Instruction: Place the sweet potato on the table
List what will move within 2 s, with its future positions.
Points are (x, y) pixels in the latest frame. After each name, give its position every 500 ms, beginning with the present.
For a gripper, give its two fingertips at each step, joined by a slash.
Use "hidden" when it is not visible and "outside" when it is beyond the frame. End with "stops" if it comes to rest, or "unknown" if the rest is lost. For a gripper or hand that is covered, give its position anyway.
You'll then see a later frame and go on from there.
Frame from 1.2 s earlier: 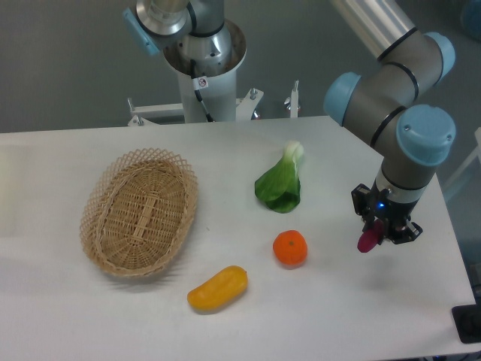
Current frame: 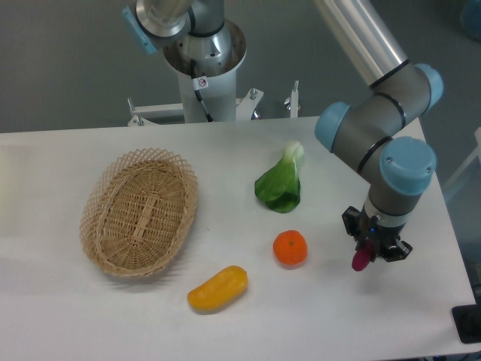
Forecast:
purple sweet potato: (368, 253) (349, 251) (341, 249) (345, 252) (345, 251)
gripper: (372, 258)/(366, 253) (348, 251)/(342, 247) (353, 255)/(335, 242) (366, 262)/(335, 238) (390, 263)/(354, 235)

